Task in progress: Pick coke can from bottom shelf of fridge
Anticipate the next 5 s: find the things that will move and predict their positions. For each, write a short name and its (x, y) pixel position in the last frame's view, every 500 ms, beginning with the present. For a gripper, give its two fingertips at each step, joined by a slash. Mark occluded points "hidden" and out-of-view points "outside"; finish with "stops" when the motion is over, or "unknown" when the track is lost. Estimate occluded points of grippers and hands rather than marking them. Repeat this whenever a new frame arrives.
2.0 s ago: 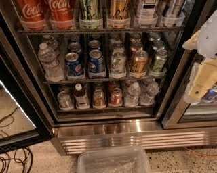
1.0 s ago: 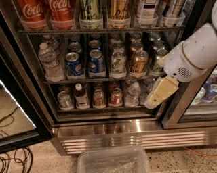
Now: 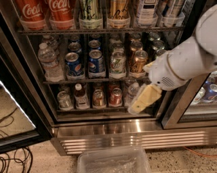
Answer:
robot gripper: (131, 112)/(143, 68) (107, 117)/(127, 78) (97, 120)/(121, 84) (93, 121)/(120, 87) (90, 122)/(118, 91) (85, 133)/(117, 107) (80, 134)/(116, 115) (83, 128)/(119, 111) (84, 127)/(120, 112) (86, 123)/(121, 111) (87, 119)/(122, 110)

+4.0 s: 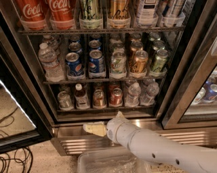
robot gripper: (84, 127)/(120, 112) (86, 123)/(121, 111) (87, 119)/(122, 110) (88, 115)/(123, 108) (88, 112)/(122, 107) (90, 110)/(124, 107) (91, 108)/(125, 107) (91, 108)/(125, 107) (94, 107)/(124, 107) (96, 106)/(126, 107) (98, 104)/(126, 105)

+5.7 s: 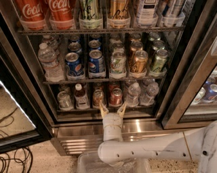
robot gripper: (101, 101)/(126, 102) (104, 100)/(125, 101) (108, 97)/(124, 98) (108, 95)/(124, 96) (107, 94)/(124, 95) (108, 94)/(123, 95) (108, 93)/(124, 94) (112, 91)/(127, 92) (112, 91)/(127, 92) (109, 92)/(125, 92) (106, 93)/(122, 92)

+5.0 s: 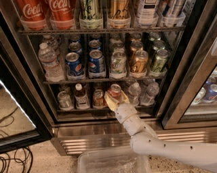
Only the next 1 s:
red coke can: (113, 95) (111, 97) (108, 102)
robot gripper: (106, 93)/(122, 92) (105, 95)/(121, 93) (101, 99)/(118, 98)

